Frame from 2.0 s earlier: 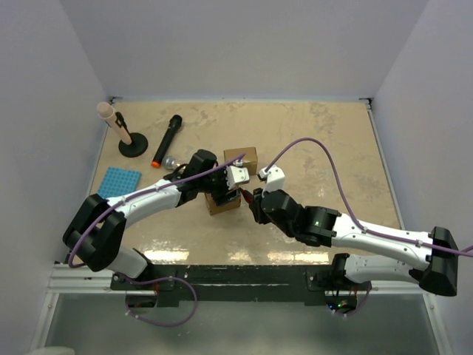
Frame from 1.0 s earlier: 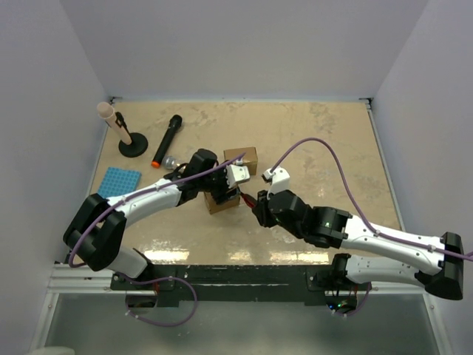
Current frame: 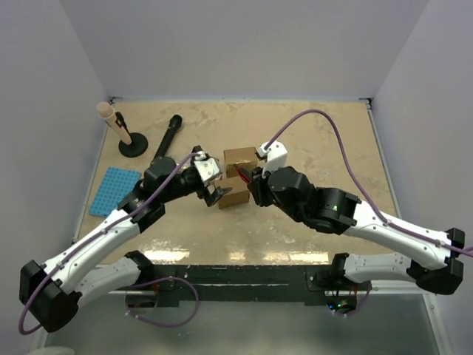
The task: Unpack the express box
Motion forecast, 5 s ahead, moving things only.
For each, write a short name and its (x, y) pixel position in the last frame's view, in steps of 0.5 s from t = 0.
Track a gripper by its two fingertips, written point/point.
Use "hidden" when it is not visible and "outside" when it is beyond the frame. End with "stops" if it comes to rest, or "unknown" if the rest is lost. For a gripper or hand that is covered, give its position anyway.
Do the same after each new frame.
red and black utility knife: (248, 178) (244, 198) (240, 198) (239, 198) (241, 197) (244, 193) (247, 186) (248, 183) (250, 179) (253, 177) (262, 176)
robot's left gripper: (219, 161)/(232, 187) (232, 155)/(236, 185) (235, 181)/(232, 206) (236, 196)/(235, 202) (237, 196)/(235, 202) (238, 192)/(236, 198) (240, 185)/(239, 191) (241, 183)/(240, 189) (242, 182)/(241, 188) (242, 182)/(241, 188) (242, 163)/(242, 194)
robot's right gripper: (249, 184)/(255, 181) (245, 202)/(250, 196) (241, 201)/(244, 195) (240, 200)/(243, 194) (230, 196)/(238, 182) (237, 193)/(255, 171) (246, 197)/(262, 177) (235, 194)/(248, 178) (237, 183)/(247, 171) (236, 179)/(241, 173) (254, 170)/(259, 167)

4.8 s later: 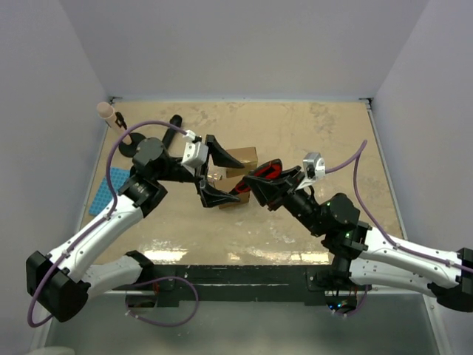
red and black utility knife: (256, 176) (273, 177) (281, 178) (280, 180) (272, 179) (268, 178) (268, 177) (267, 177) (265, 177) stops
robot's left gripper: (244, 167)/(240, 198) (228, 155)/(240, 180) (229, 170)/(242, 195) (239, 163)/(245, 189) (242, 171)/(246, 197) (237, 168)/(243, 192) (238, 178)/(242, 196) (238, 182)/(241, 199) stops
robot's right gripper: (245, 175)/(249, 171) (270, 167)/(276, 166) (270, 175)/(277, 175) (274, 176)/(280, 176) (264, 175)/(270, 175) (261, 171)/(268, 171) (265, 169)/(271, 169) (259, 173)/(265, 173) (256, 174)/(263, 174) (256, 171)/(262, 171) (253, 172)/(260, 172)

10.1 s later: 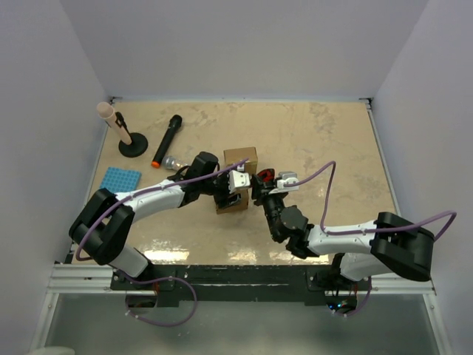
red and black utility knife: (263, 177) (262, 179) (262, 181) (262, 184) (262, 185) stops
robot's left gripper: (238, 187)/(240, 203) (238, 187)/(240, 204) (238, 185)/(242, 201) (238, 181)/(243, 197) (235, 177)/(242, 192) (234, 178)/(240, 193) (232, 180)/(237, 196) (234, 181)/(238, 197) stops
robot's right gripper: (254, 173)/(260, 173) (253, 175)/(259, 175) (254, 178)/(260, 177) (255, 181)/(261, 180) (254, 185)/(260, 184) stops

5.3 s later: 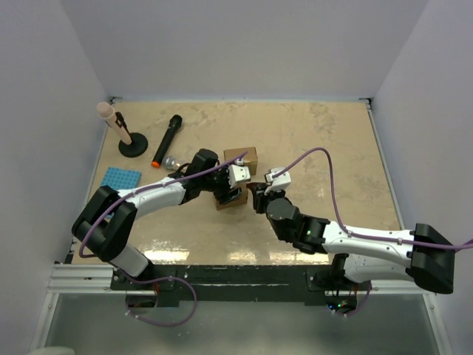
red and black utility knife: (259, 187) (260, 187) (260, 188) (261, 188) (261, 188) (261, 188) (261, 189) (260, 189) (259, 189) (258, 189) (257, 197)
robot's right gripper: (252, 188)/(258, 186) (252, 188)/(258, 187) (252, 190)/(258, 189) (253, 192)/(259, 191) (253, 193)/(259, 192) (254, 193)/(259, 192) (254, 195)/(260, 193) (254, 200)/(260, 198) (254, 202)/(260, 200) (255, 206)/(260, 204) (256, 209)/(261, 206)

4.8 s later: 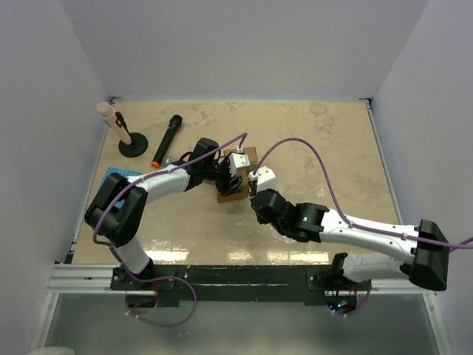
plain brown cardboard box: (232, 187) (231, 185) (231, 184) (248, 196) (273, 180) (273, 175) stops
cardboard box with glossy tape: (241, 161) (241, 161) (241, 161) (241, 161) (239, 162) (237, 163) (236, 164) (236, 164) (237, 165) (241, 169) (243, 171)
red and black utility knife: (257, 190) (256, 205) (272, 182) (286, 164) (310, 157) (314, 156) (314, 156) (314, 156) (312, 156) (308, 157) (305, 158)
robot's left gripper: (237, 175)/(241, 190) (236, 173)/(241, 188) (236, 172)/(241, 187) (254, 185)/(258, 200) (280, 168)/(286, 182) (274, 161)/(285, 181) (269, 157)/(280, 178) (229, 130)/(249, 145) (205, 130)/(222, 137) (213, 149)/(223, 152) (219, 167)/(228, 170)
robot's right gripper: (255, 207)/(260, 205) (256, 215)/(260, 212) (271, 192)/(276, 191) (282, 172)/(288, 172) (301, 165)/(307, 166) (306, 164)/(312, 165) (306, 164)/(312, 165) (309, 163)/(314, 164) (304, 165)/(309, 166) (304, 165)/(309, 166) (297, 167)/(302, 167)

